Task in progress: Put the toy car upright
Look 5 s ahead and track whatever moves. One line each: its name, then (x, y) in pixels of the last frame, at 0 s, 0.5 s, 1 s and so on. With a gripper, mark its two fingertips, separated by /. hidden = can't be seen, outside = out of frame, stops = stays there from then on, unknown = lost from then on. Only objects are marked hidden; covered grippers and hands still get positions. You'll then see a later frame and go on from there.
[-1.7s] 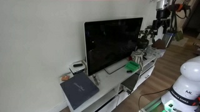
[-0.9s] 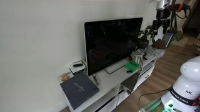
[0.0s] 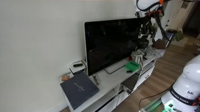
gripper: (150, 31)/(147, 37) (147, 32)/(144, 37) (135, 38)/(134, 43) (130, 41)/(129, 45) (128, 42)/(128, 47) (127, 47)/(127, 52) (128, 51)/(128, 56) (125, 55)/(125, 61) (122, 59)/(122, 65) (121, 61)/(122, 67) (121, 61)/(122, 67)

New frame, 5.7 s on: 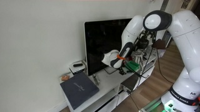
gripper: (124, 67)/(125, 73) (125, 68)/(126, 74) (125, 68)/(126, 74) (126, 67)/(128, 74) (129, 67)/(131, 73) (127, 68)/(129, 74) (127, 69)/(129, 74) (127, 69)/(129, 74) (128, 70)/(129, 73) stops

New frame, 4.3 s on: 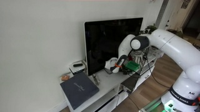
blue toy car: (129, 72) (129, 72) (128, 73) (129, 73) (135, 70) (135, 68) (133, 71) (131, 74) (126, 73) (123, 73) (119, 74)
gripper: (127, 70)/(129, 73) (128, 70)/(129, 72) (126, 72)/(127, 74) (126, 72)/(127, 74) (133, 69)/(134, 71) (132, 65)/(134, 68) (131, 68)/(133, 71) (131, 73)/(133, 75) (126, 72)/(128, 74) (122, 71)/(123, 74) (119, 72)/(120, 75)

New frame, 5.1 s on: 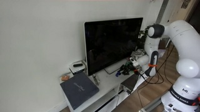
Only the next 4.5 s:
blue toy car: (118, 74) (115, 76) (115, 77) (115, 78) (119, 77) hidden (132, 88) stops
gripper: (118, 73)/(119, 75) (115, 75)/(116, 77) (115, 76)/(116, 78) (115, 76)/(116, 78) (116, 77)/(117, 79) (116, 76)/(118, 79) (116, 74)/(120, 79) (120, 73)/(124, 79) (125, 72)/(128, 77) (130, 71)/(132, 76)

